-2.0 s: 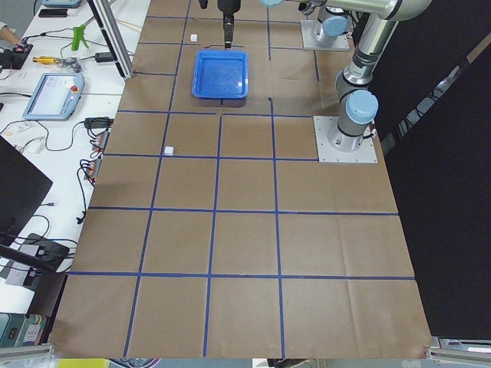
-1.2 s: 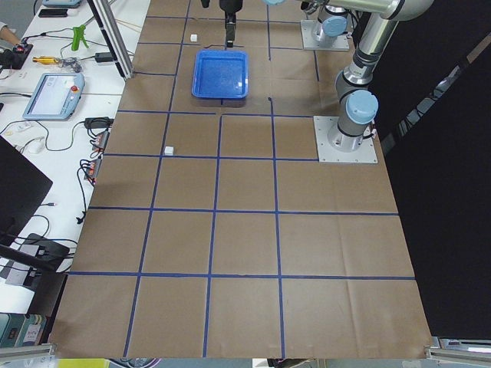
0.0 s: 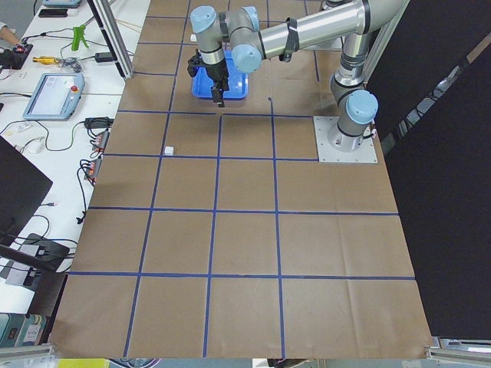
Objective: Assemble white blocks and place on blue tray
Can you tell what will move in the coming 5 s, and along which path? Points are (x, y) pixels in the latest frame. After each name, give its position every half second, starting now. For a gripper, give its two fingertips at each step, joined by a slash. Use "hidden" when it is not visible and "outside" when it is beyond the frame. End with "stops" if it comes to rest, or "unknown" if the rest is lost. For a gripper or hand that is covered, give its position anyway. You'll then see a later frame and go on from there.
small white block: (169, 151) (169, 151) (169, 151) (169, 151) (169, 151) (169, 151) (170, 151) (171, 151) (179, 131) (188, 111) (197, 93)
small white block: (194, 38) (194, 38) (194, 38) (194, 38) (194, 38) (194, 38) (194, 38) (194, 38) (193, 34) (192, 29) (192, 26)
robot's left gripper: (220, 115)/(227, 100) (204, 140)/(217, 127) (182, 146)/(203, 140) (177, 148)/(198, 145) (168, 146)/(188, 147) (161, 145)/(182, 146) (162, 148)/(182, 149) (168, 150)/(179, 150) (169, 138)/(176, 139) (186, 104)/(193, 105) (206, 80)/(213, 81)
robot's right gripper: outside outside outside (206, 16)/(189, 16) (207, 30)/(191, 30) (207, 35)/(191, 35) (206, 37)/(192, 37) (203, 38)/(192, 37) (200, 38)/(195, 38) (198, 32)/(192, 31) (200, 18)/(194, 17)

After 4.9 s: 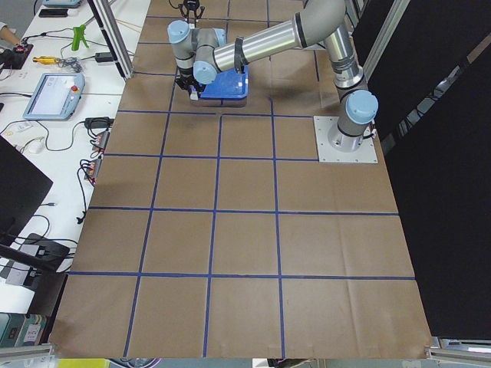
small white block: (194, 95) (205, 89) (215, 83) (223, 78) stops
small white block: (192, 26) hidden hidden hidden hidden (215, 29) (216, 37) (219, 50) (221, 63) (224, 69) (224, 71)
robot's left gripper: (202, 85)/(209, 85) (215, 72)/(222, 72) (220, 79)/(227, 80) (220, 79)/(230, 80) (216, 71)/(233, 72) (219, 63)/(238, 60) (230, 59)/(251, 53) (231, 62)/(247, 51) (233, 57)/(236, 43) (236, 50)/(235, 36) (237, 49)/(235, 33)
robot's right gripper: (198, 21)/(192, 20) (213, 18)/(206, 18) (223, 22)/(216, 22) (224, 25)/(218, 25) (224, 25)/(217, 25) (222, 27)/(216, 27) (221, 36)/(214, 36) (223, 53)/(217, 52) (227, 64)/(220, 64) (229, 69)/(223, 69) (231, 72)/(224, 72)

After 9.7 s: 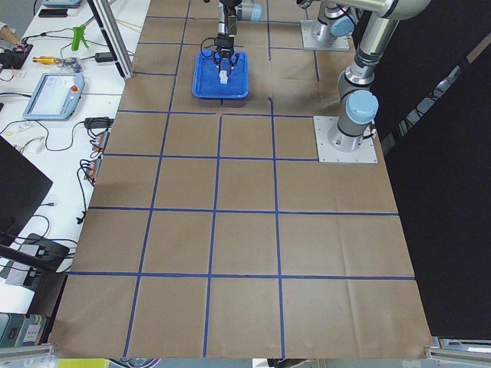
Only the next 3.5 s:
robot's right gripper: (232, 75)/(222, 74) (232, 75)/(222, 74) (232, 75)/(222, 74) (232, 72)/(218, 70) (226, 46)/(209, 44) (223, 8)/(211, 3) outside outside

